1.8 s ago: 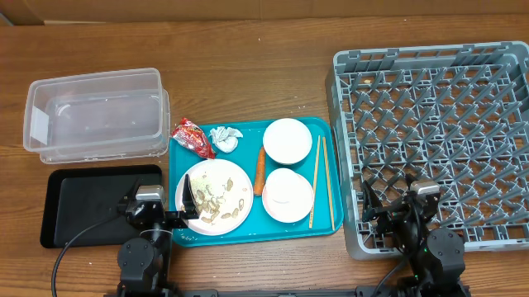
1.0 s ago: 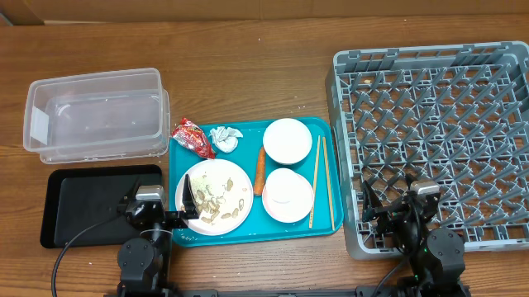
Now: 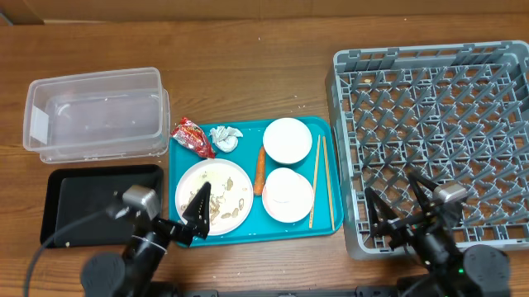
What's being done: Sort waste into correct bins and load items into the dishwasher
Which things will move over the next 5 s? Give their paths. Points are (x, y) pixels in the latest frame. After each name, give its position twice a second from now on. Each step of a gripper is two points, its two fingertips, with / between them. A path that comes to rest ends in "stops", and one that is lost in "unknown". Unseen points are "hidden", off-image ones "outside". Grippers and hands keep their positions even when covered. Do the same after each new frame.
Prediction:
white cup: (283, 186) (283, 186) (285, 186) (294, 171) (309, 141) (317, 131) (317, 128) (318, 128) (320, 134) (323, 140) (386, 157)
robot's left gripper: (163, 170)/(207, 183) (217, 157)/(258, 163) (262, 179)/(284, 186) (271, 182)/(272, 183) (289, 127)/(289, 128) (310, 131)/(310, 131) (306, 126)/(306, 126) (306, 126)/(306, 126) (315, 134)/(315, 134) (314, 129)/(318, 134) (271, 105)/(279, 102)
robot's right gripper: (366, 190)/(407, 174) (350, 155)/(386, 156) (389, 157)/(425, 179) (392, 159)/(429, 182) (360, 164)/(387, 167) (338, 164)/(347, 146) (327, 151)/(337, 137) (321, 149)/(333, 136) (320, 148)/(328, 130) (322, 151)/(326, 135) (378, 145)/(395, 151)

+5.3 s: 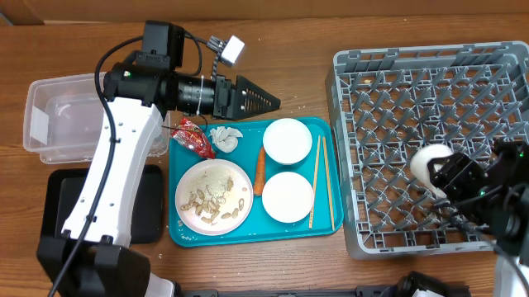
white cup: (433, 168) (405, 174) (382, 170) (368, 157) (365, 162) (365, 162) (365, 162) hidden hidden hidden (365, 162)
pink bowl: (288, 197) (288, 197) (288, 197) (288, 197) (288, 197) (288, 197) (288, 197) (288, 198) (289, 199) (306, 186) (388, 116)
robot's left gripper: (268, 107)/(280, 105) (241, 108)/(270, 118) (233, 126)/(268, 134) (228, 136)/(273, 152) (228, 131)/(270, 144) (252, 132)/(279, 138) (181, 121)/(219, 117) (109, 156)/(162, 137) (111, 154)/(164, 135) stops
robot's right gripper: (430, 164)/(451, 183) (399, 168)/(422, 182) (370, 169)/(397, 178) (380, 148)/(416, 160) (387, 142)/(427, 156) (393, 158)/(435, 173) (330, 174)/(362, 174) (311, 189)/(330, 188) (310, 203)/(320, 203) (316, 195)/(316, 195) (430, 130)/(431, 130)

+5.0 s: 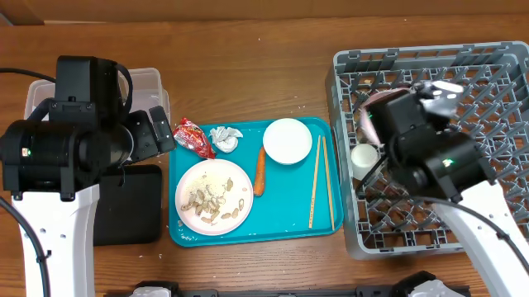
pink bowl: (388, 116) (456, 97) (441, 112) (419, 130) (402, 144) (402, 145) (402, 146) hidden hidden (402, 146) (402, 146)
white bowl: (287, 141) (287, 141) (287, 141) (287, 141) (287, 141) (287, 141) (287, 141) hidden hidden (481, 104) (466, 101)
robot's right gripper: (430, 130)/(431, 130) (474, 119)/(475, 119) (460, 130)/(460, 130) (419, 131)/(441, 135) (313, 130)/(344, 133) (306, 137)/(325, 139) (300, 143)/(314, 144) (311, 149)/(311, 149) (438, 97)/(438, 97) (501, 123)/(501, 123) (483, 119)/(483, 119)

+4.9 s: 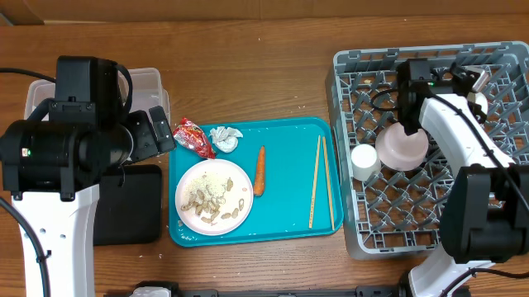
white bowl: (468, 103) (458, 93) (491, 101) (489, 106) (487, 111) (488, 117) (490, 115) (495, 103) (487, 86) (465, 72) (450, 73)
robot's right gripper: (486, 121)/(486, 121) (468, 102)/(469, 102) (520, 119)/(520, 119) (498, 114)/(506, 115) (433, 96)/(461, 94) (443, 84)/(485, 96) outside (511, 133)/(511, 133) (505, 94)/(505, 94) (478, 82)/(478, 82) (468, 77)/(468, 77)

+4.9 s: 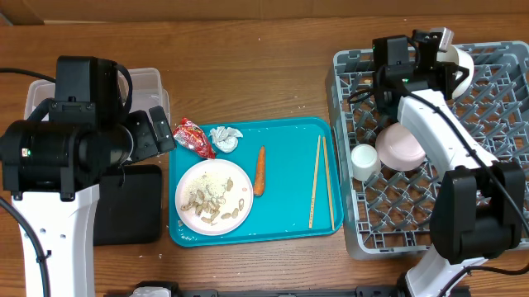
white bowl: (452, 72) (439, 76) (411, 83) (394, 100) stops
wooden chopstick: (315, 181) (315, 181) (315, 181) (315, 181) (315, 181) (315, 181) (314, 182) (312, 183) (309, 184) (341, 106) (366, 80)
robot's right gripper: (468, 77)/(468, 77) (452, 81)/(453, 81) (414, 78)/(430, 75) (389, 52)/(422, 51) (392, 42)/(451, 48) (301, 146)/(342, 132) (289, 186)/(320, 185) (299, 187)/(320, 189) (311, 196)/(311, 196) (344, 127)/(344, 127) (366, 105)/(366, 105)

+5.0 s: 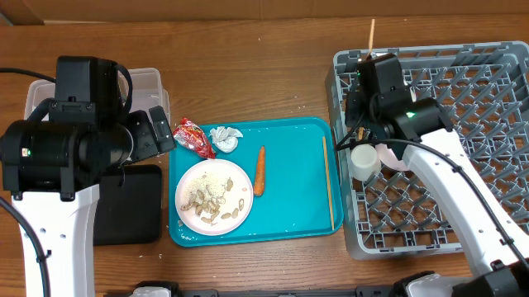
wooden chopstick: (366, 80) (407, 103) (447, 105) (435, 113) (433, 117) (432, 119) (432, 119) (432, 119) hidden (432, 119) hidden
wooden chopstick: (328, 183) (328, 183) (328, 183) (328, 183) (328, 183) (328, 183) (326, 181) (315, 153) (384, 97) (455, 111) (433, 132)
robot's right gripper: (366, 105)/(366, 105) (415, 125)/(415, 125) (448, 125)/(453, 125) (416, 123)/(433, 122) (328, 167)/(341, 165) (317, 179)/(329, 177) (327, 180)/(329, 180) (312, 168)/(312, 168) (387, 104)/(387, 104) (453, 112)/(460, 113) (381, 108)/(397, 105)

